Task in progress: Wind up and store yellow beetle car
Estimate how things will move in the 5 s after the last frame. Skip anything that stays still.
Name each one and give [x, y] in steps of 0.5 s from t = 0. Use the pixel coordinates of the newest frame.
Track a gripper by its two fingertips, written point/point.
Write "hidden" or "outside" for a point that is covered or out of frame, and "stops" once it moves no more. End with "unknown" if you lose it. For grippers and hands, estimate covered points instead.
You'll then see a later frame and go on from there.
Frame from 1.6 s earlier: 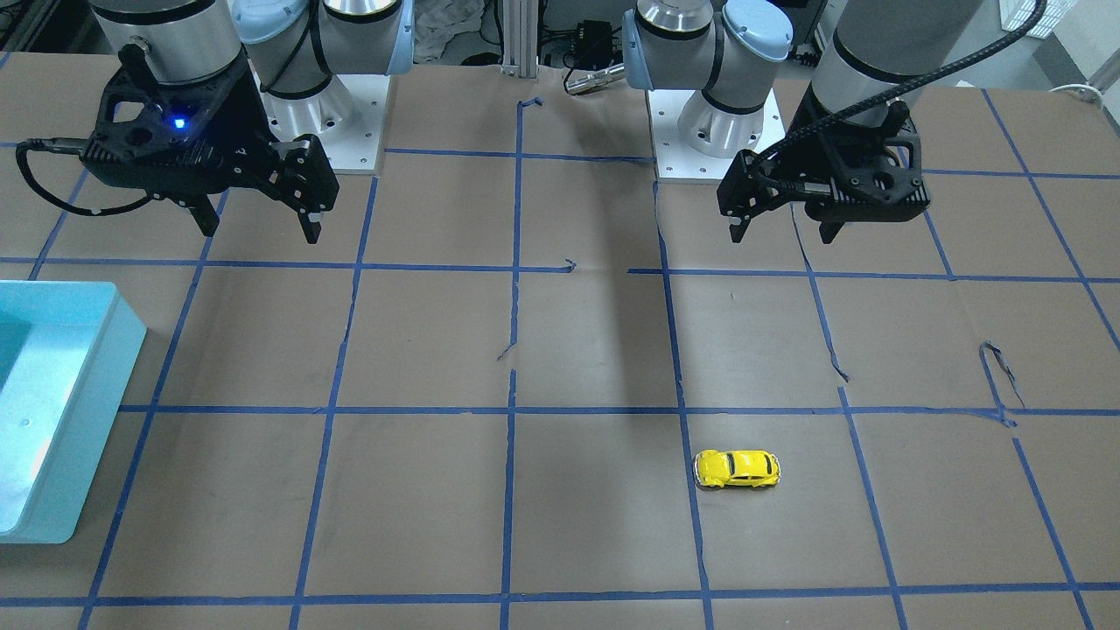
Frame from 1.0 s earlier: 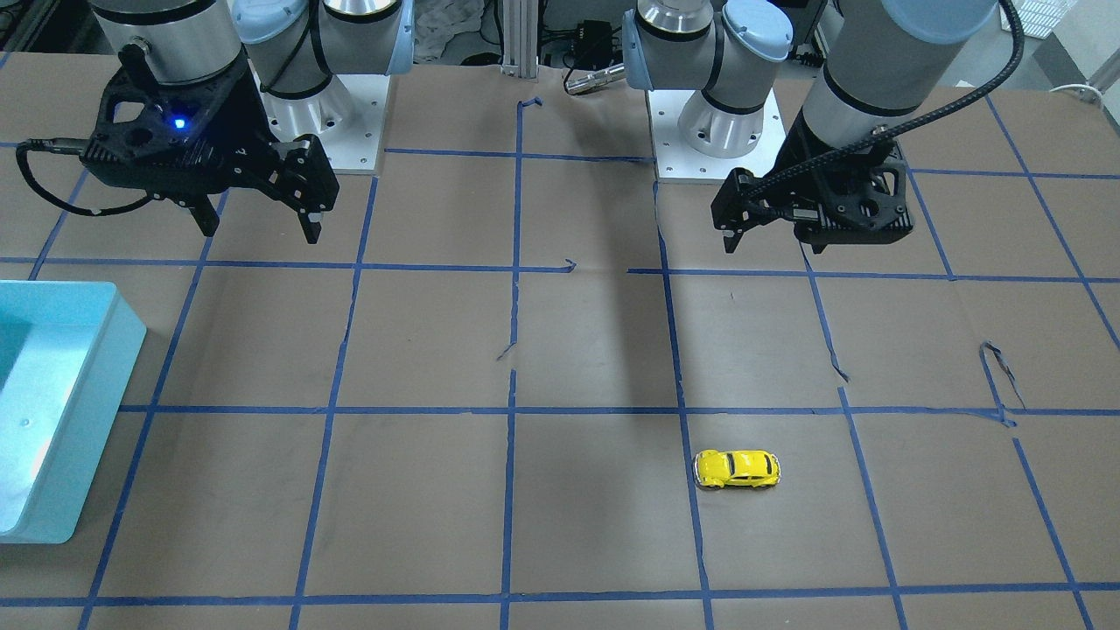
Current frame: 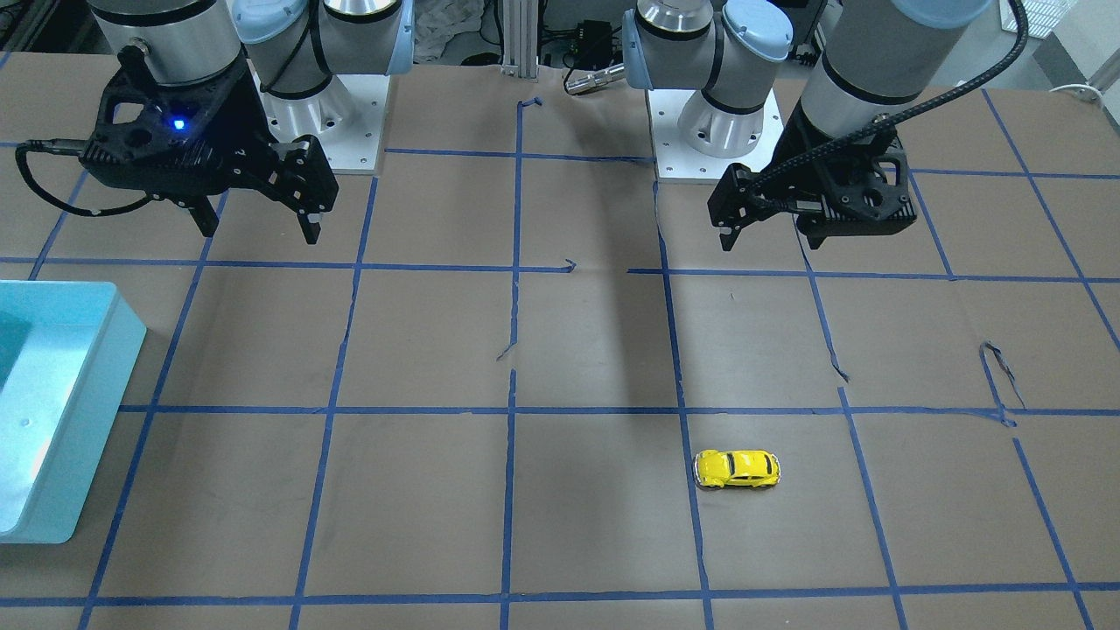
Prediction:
robot's left gripper: [806, 243]/[727, 246] [807, 240]/[728, 241] [805, 241]/[726, 241] [809, 239]/[729, 240] [813, 238]/[734, 241] [816, 238]/[740, 249] [824, 245]/[763, 277] [808, 284]/[776, 338] [786, 364]/[773, 426] [771, 401]/[767, 466] [756, 413]/[754, 477]

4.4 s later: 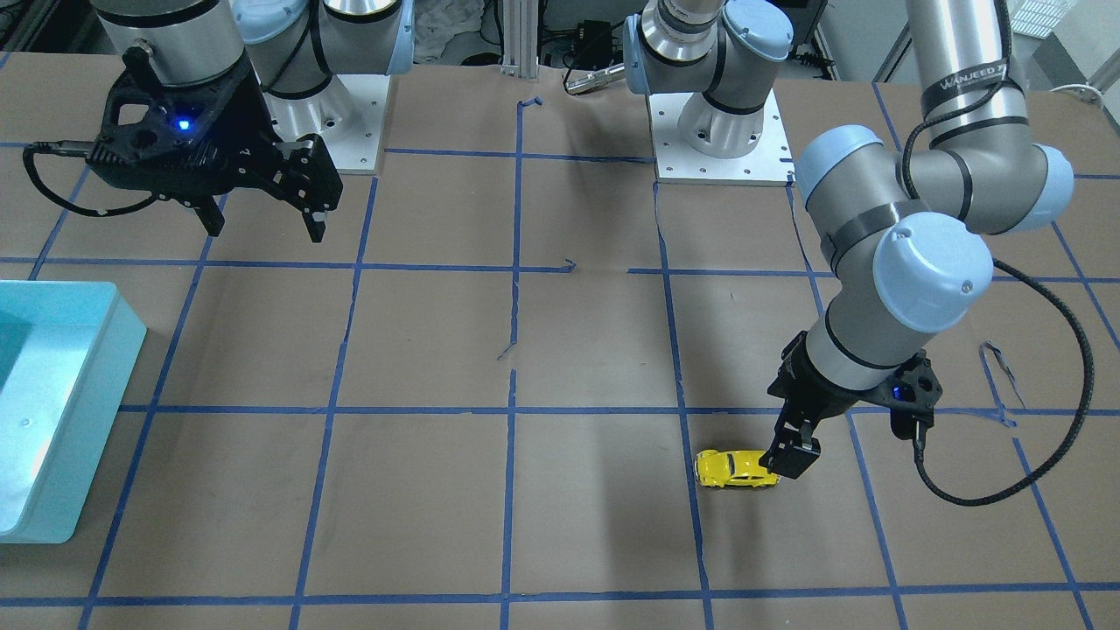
yellow beetle toy car: [737, 469] [737, 469] [737, 469] [737, 469] [727, 470] [704, 473] [689, 473] [680, 469] [692, 469] [707, 469] [726, 468]
robot's left gripper: [773, 396]/[767, 461] [759, 411]/[758, 476] [749, 426]/[749, 490] [743, 440]/[744, 496] [744, 457]/[745, 488] [724, 461]/[726, 492] [687, 458]/[688, 490] [682, 456]/[684, 487] [691, 455]/[692, 486] [706, 454]/[707, 485] [732, 455]/[734, 485]

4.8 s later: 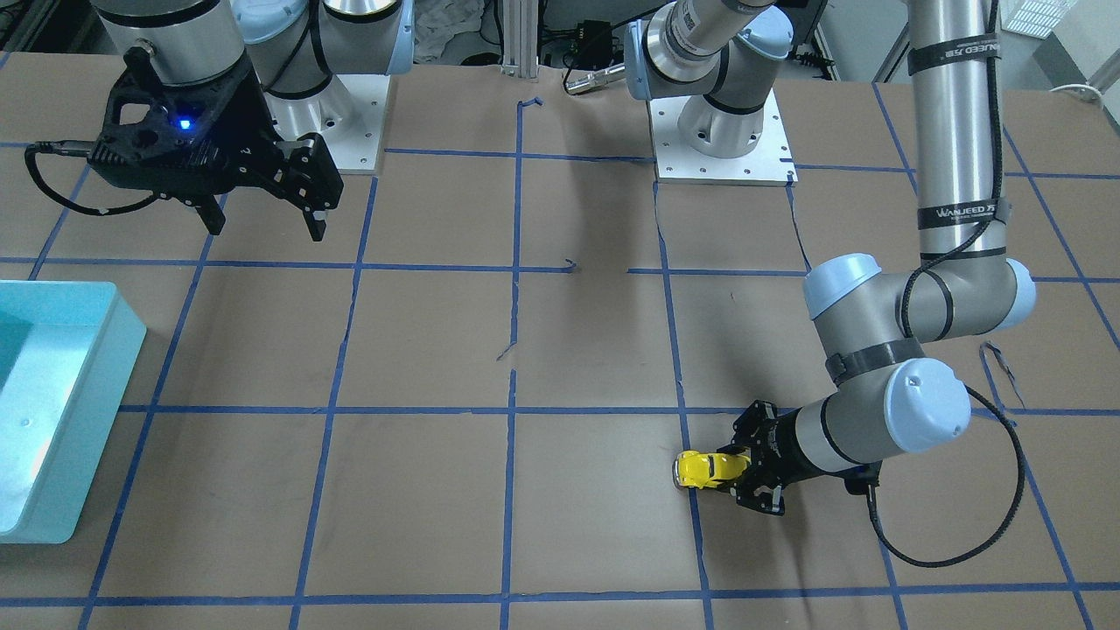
yellow beetle toy car: [716, 469] [740, 466] [761, 464] [731, 461] [676, 456] [495, 442] [314, 428] [159, 416] stops
robot's left gripper: [721, 455]/[722, 486] [744, 452]/[744, 483] [767, 452]/[768, 482] [772, 450]/[775, 489] [794, 439]/[799, 504] [833, 411]/[813, 470] [880, 356]/[826, 393] [873, 292]/[801, 309] [845, 268]/[764, 267] [855, 253]/[770, 244] [859, 241]/[773, 229]
robot's right gripper: [316, 234]/[224, 228] [316, 234]/[224, 228] [316, 234]/[224, 228] [316, 234]/[224, 228] [317, 234]/[225, 228] [317, 234]/[225, 229] [314, 242]/[222, 236] [323, 261]/[235, 255] [326, 276]/[238, 272] [346, 287]/[264, 303] [365, 307]/[304, 352]

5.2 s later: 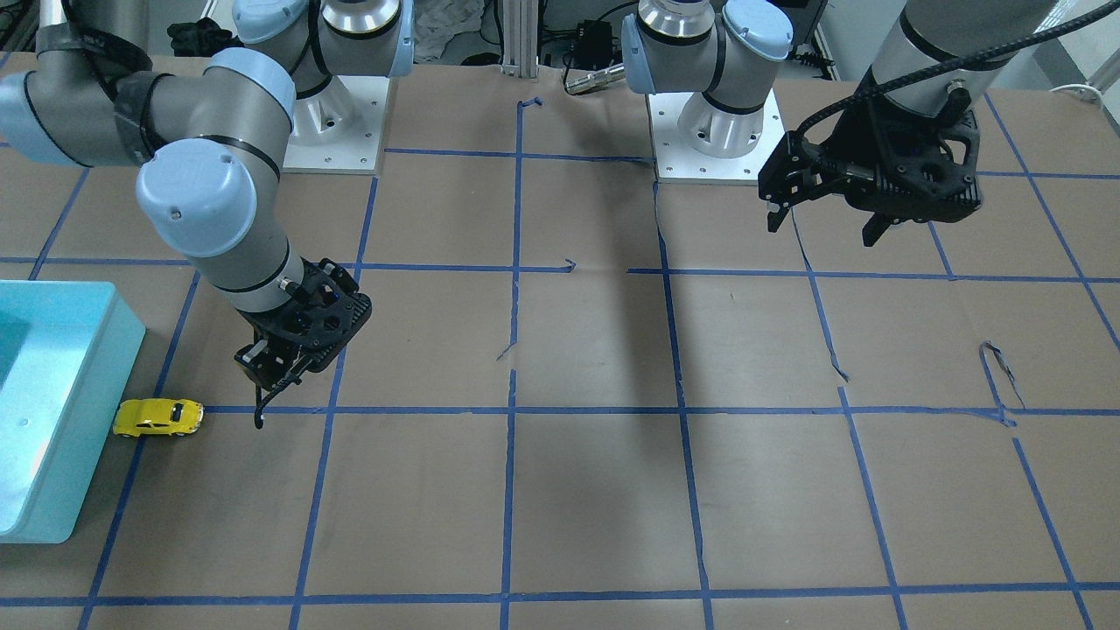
yellow beetle toy car: [159, 416] [159, 416] [159, 416] [159, 416] [159, 416] [169, 416] [184, 416] [95, 414] [3, 411] hidden hidden
robot's left gripper: [859, 240]/[773, 227] [838, 236]/[751, 220] [826, 231]/[739, 213] stops
robot's right gripper: [346, 320]/[298, 373] [245, 352]/[225, 415] [186, 366]/[179, 428] [172, 371]/[163, 428] [175, 381]/[164, 435] [182, 397]/[176, 424] [216, 396]/[211, 424] [113, 393]/[102, 424] outside [2, 392]/outside [21, 398]/[9, 426]

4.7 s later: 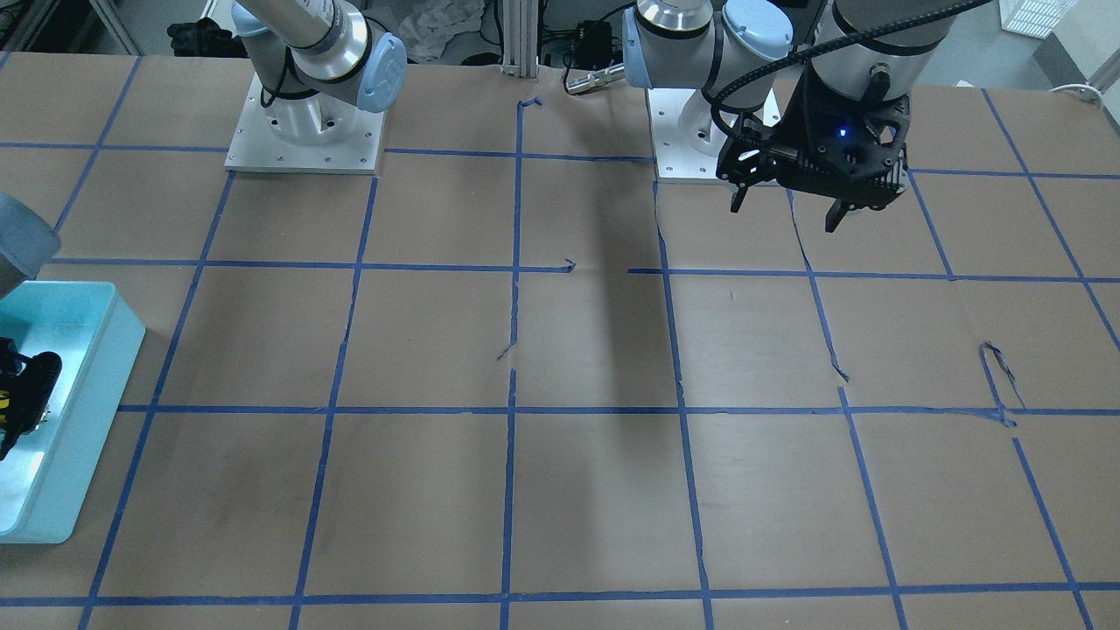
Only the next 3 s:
robot's left gripper: [823, 226]/[737, 209] [823, 227]/[738, 210] [825, 228]/[739, 211] [833, 230]/[747, 215] [838, 229]/[751, 219] stops
robot's right gripper: [13, 397]/outside [19, 396]/[5, 426] outside outside [49, 183]/outside [226, 214]/[126, 236] [319, 241]/[224, 247]

